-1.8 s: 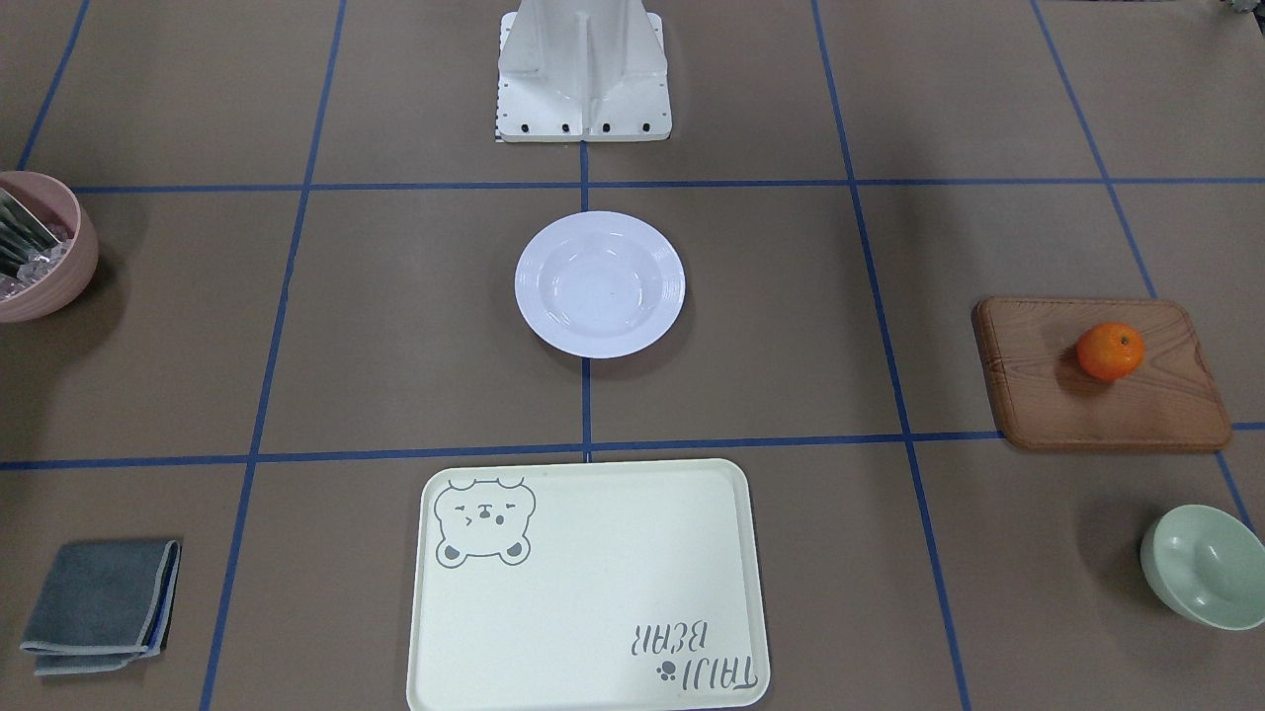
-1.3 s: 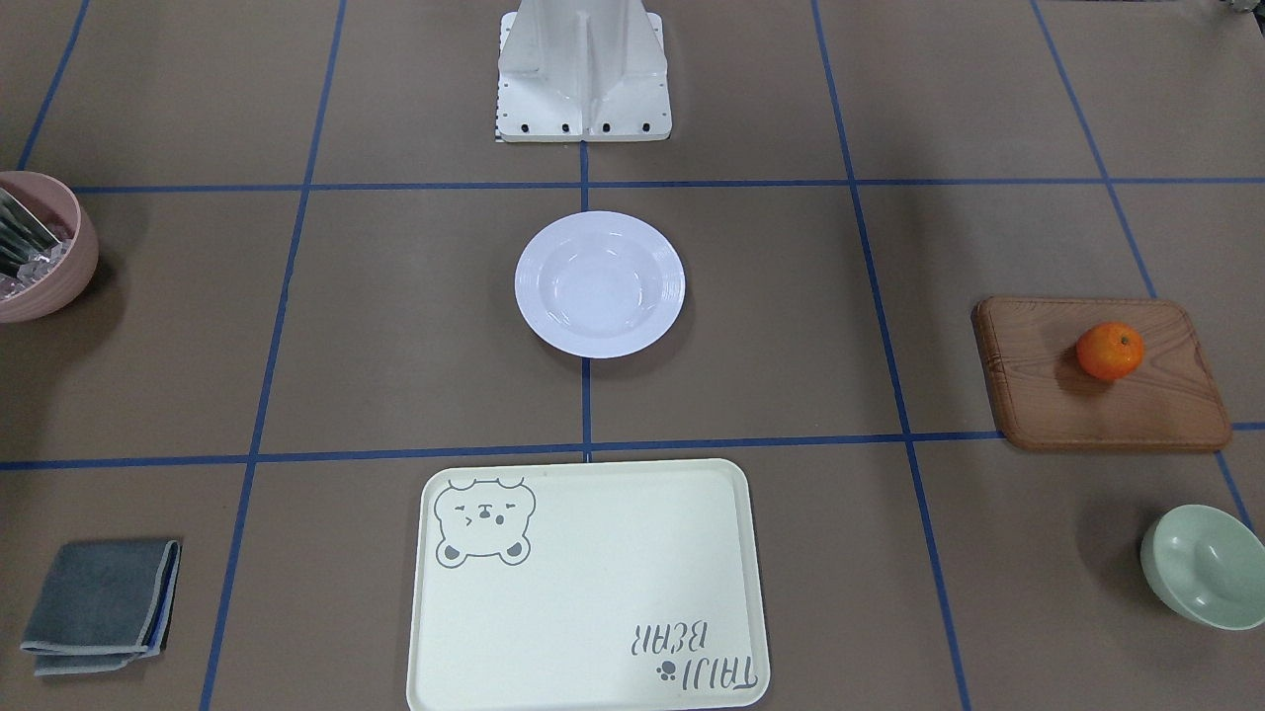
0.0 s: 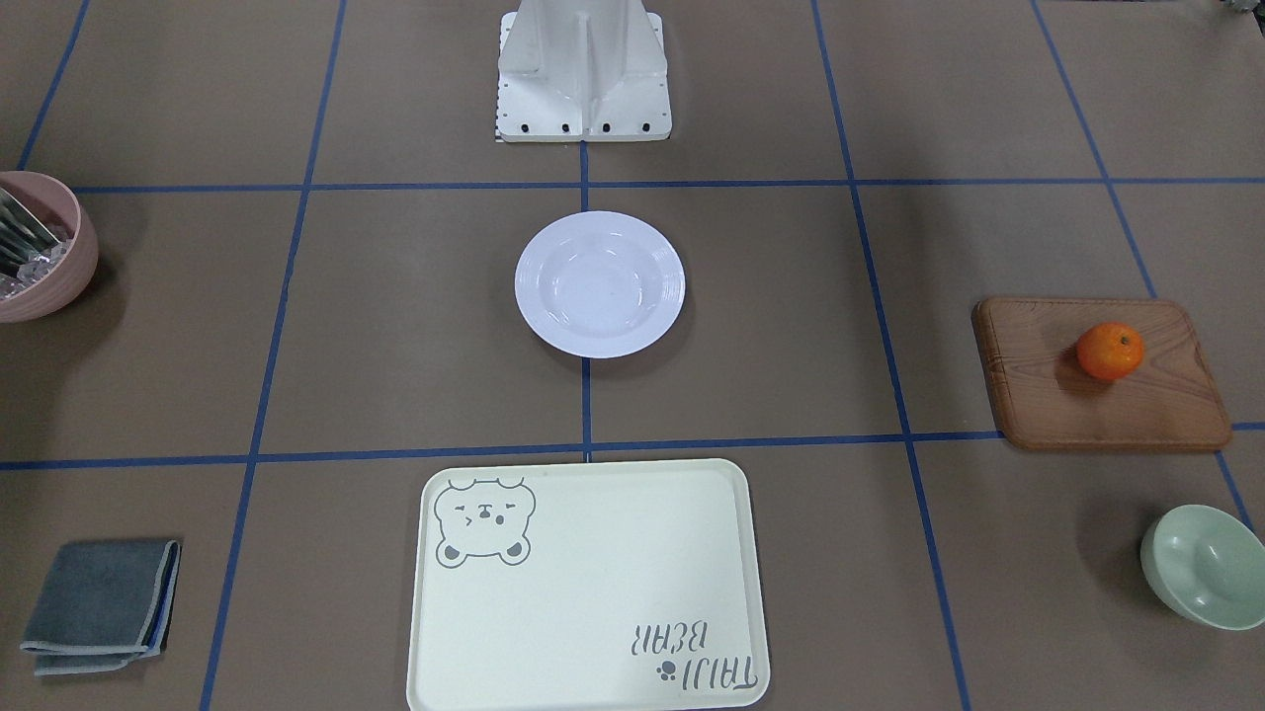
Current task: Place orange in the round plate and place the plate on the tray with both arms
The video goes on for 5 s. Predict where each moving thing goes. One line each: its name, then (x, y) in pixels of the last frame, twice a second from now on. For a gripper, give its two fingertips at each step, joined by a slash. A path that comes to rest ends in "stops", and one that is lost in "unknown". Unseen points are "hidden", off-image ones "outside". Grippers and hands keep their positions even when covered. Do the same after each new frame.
orange: (1111, 352) (1111, 352) (1111, 352) (1111, 352) (1111, 352) (1111, 352) (1108, 352) (1106, 353) (1093, 349) (993, 335) (885, 321)
robot's left gripper: outside outside outside/(1236, 306) (1244, 344)/(1173, 346) (1197, 352)/(1131, 355) (1160, 349)/(1096, 350) (1139, 344)/(1076, 344) (1135, 341)/(1073, 341) (1115, 341)/(1068, 339) (1054, 326)/(1004, 325) (806, 284)/(756, 292)

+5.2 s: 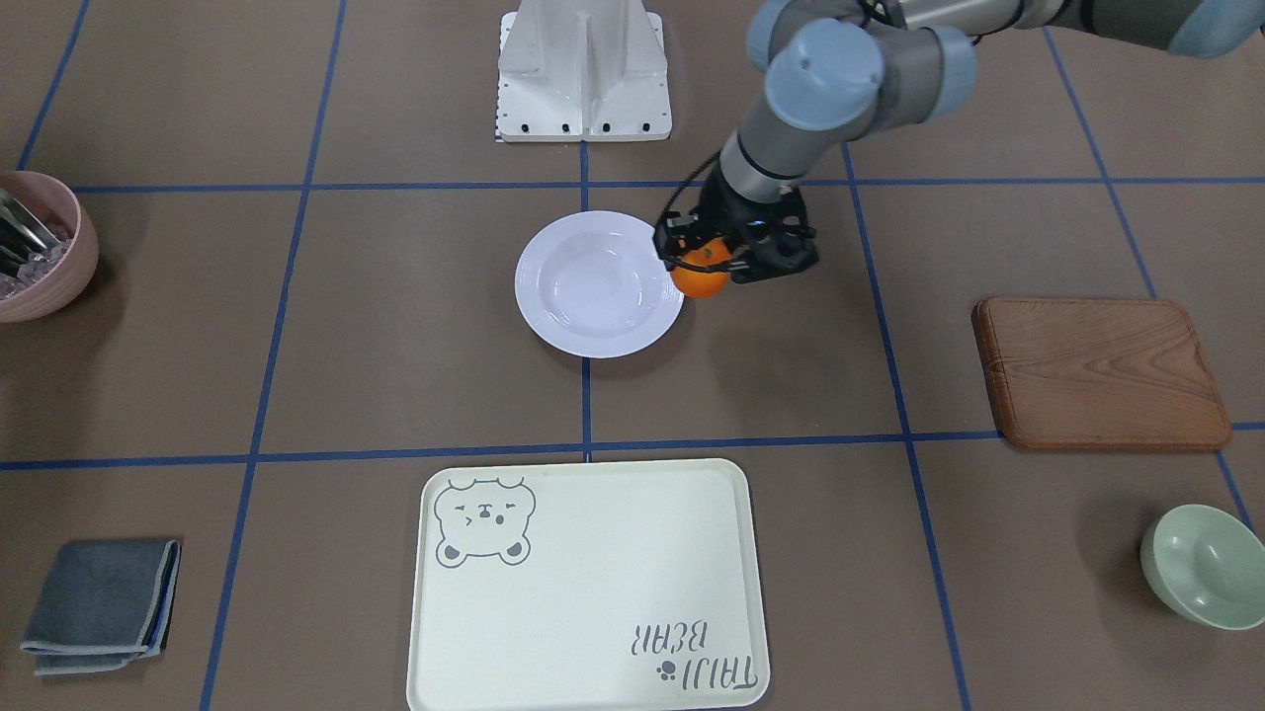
orange: (700, 271) (641, 266) (601, 265) (602, 273) (601, 278) stops
robot's left gripper: (732, 260)/(683, 269) (627, 241)/(579, 250) (624, 253)/(577, 262) (625, 262)/(579, 272) (627, 263)/(573, 274) (633, 252)/(570, 261) (747, 303)/(677, 306) (974, 361)/(899, 372) (1146, 359)/(1065, 363) (1186, 356)/(1107, 364) (1200, 357)/(1120, 368)
robot's right gripper: outside outside outside outside outside outside (6, 309)/outside (153, 334)/(84, 338) (314, 328)/(257, 331) (474, 299)/(422, 306) (523, 290)/(483, 301)

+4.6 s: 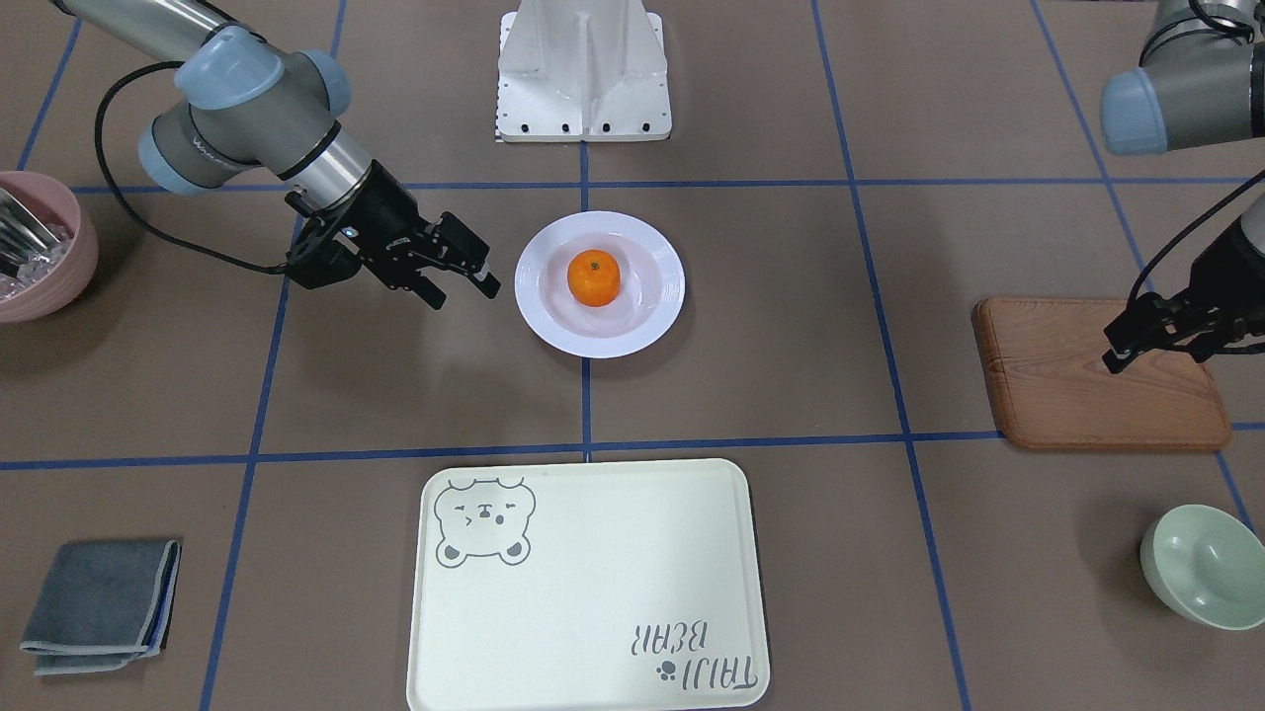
orange: (593, 278) (593, 278) (593, 278) (595, 278) (598, 278) (601, 278) (606, 277) (611, 277) (623, 278) (635, 280) (648, 282)
white round plate: (599, 284) (599, 284) (599, 284) (601, 284) (604, 284) (607, 284) (611, 284) (615, 284) (627, 286) (639, 288) (652, 290)
robot's right gripper: (491, 295)/(441, 303) (528, 288)/(488, 299) (535, 290)/(495, 300) (546, 287)/(506, 296) (560, 280)/(521, 289) (581, 271)/(542, 279) (588, 272)/(549, 279) (591, 273)/(552, 280) (592, 277)/(569, 281) (599, 275)/(581, 279) (600, 275)/(590, 277)

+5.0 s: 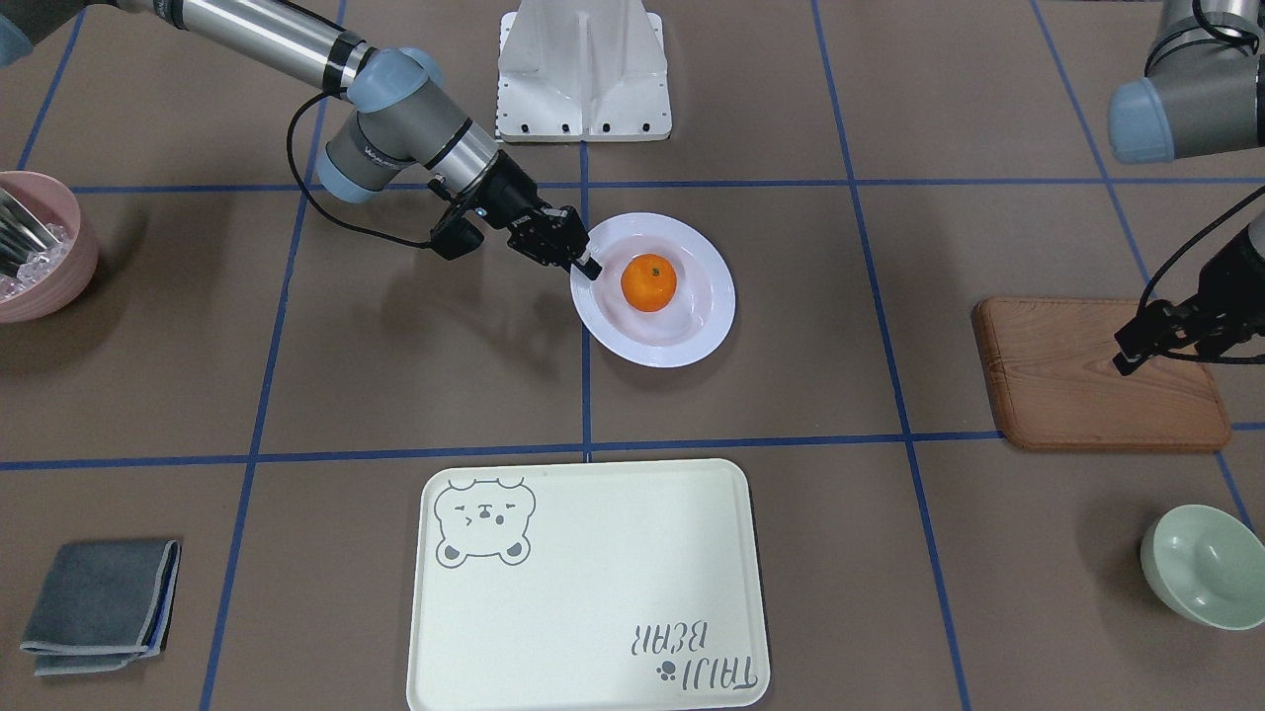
orange: (648, 282) (659, 287) (670, 291) (674, 308) (658, 373) (642, 438) (619, 520) (598, 592) stops
white round plate: (652, 290) (655, 290) (658, 289) (656, 301) (636, 360) (616, 420) (593, 497) (575, 567) (582, 567) stops
robot's left gripper: (1201, 354)/(1123, 366) (1201, 354)/(1124, 367) (1222, 361)/(1141, 375) (1227, 362)/(1145, 377) (1225, 363)/(1144, 378) (1220, 365)/(1139, 380) (1218, 371)/(1135, 385) stops
robot's right gripper: (600, 275)/(590, 277) (602, 274)/(593, 276) (602, 274)/(596, 275) (608, 271)/(606, 272) (611, 279)/(609, 280) (577, 333)/(576, 334) (526, 458)/(526, 458) (518, 521)/(518, 520) (531, 517)/(530, 516) (519, 494)/(495, 482) (420, 467)/(362, 454)

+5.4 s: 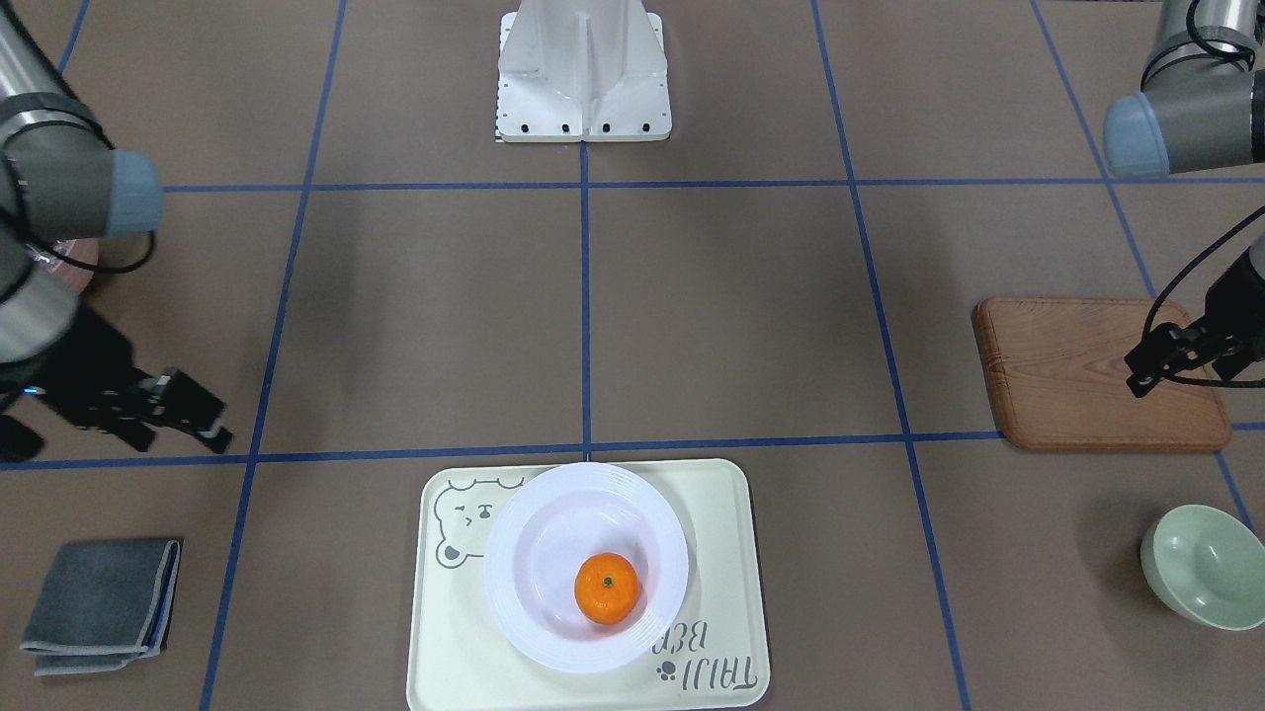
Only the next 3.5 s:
robot's left gripper: (1218, 373)/(1137, 388) (1208, 362)/(1130, 373) outside/(1200, 341) outside outside outside stops
robot's right gripper: (187, 434)/(117, 434) outside outside outside outside outside stops

